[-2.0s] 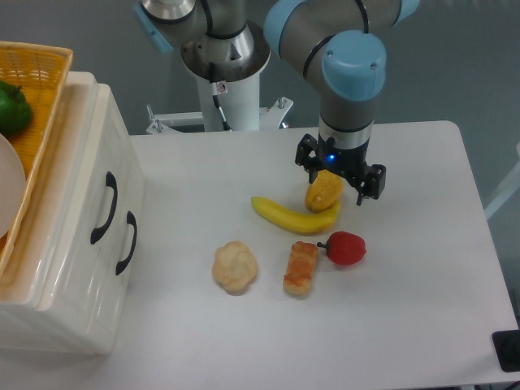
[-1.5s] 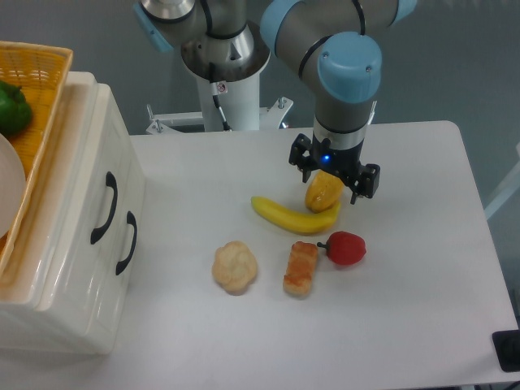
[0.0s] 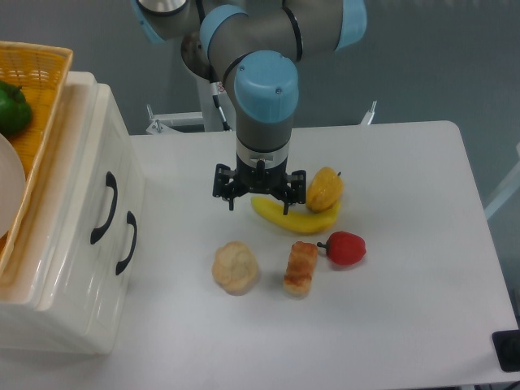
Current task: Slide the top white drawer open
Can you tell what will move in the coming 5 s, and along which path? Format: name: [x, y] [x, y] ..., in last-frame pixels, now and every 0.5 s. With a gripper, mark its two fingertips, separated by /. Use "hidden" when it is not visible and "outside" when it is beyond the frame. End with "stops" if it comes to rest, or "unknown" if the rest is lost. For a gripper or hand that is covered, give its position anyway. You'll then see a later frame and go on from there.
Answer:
gripper: [282, 211]/[233, 207] [282, 212]/[233, 208] [278, 209]/[230, 205] [252, 210]/[202, 207] [204, 213]/[153, 209] [175, 216]/[123, 210] [168, 218]/[117, 212] [158, 218]/[106, 212] [154, 215]/[102, 209] [155, 214]/[104, 207] [159, 216]/[108, 210]

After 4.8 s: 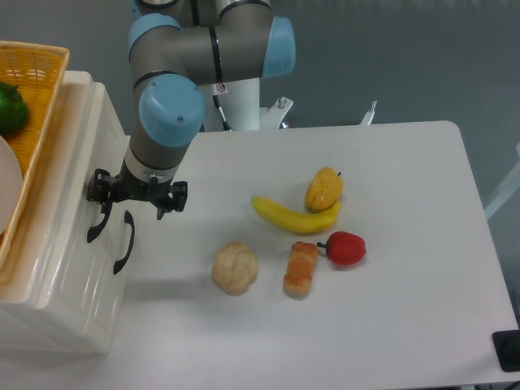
white drawer with black handle: [80, 206] [86, 206] [92, 206] [99, 206] [106, 206] [115, 206] [121, 206] [123, 206] stops
gripper: [156, 214]/[105, 208] [167, 216]/[116, 211] [178, 217]/[127, 213] [194, 218]/[143, 214] [207, 218]/[157, 213] [229, 219]/[179, 213] [248, 220]/[198, 211] [262, 218]/[213, 208] [251, 218]/[202, 210] [251, 214]/[203, 207] [270, 214]/[221, 207]

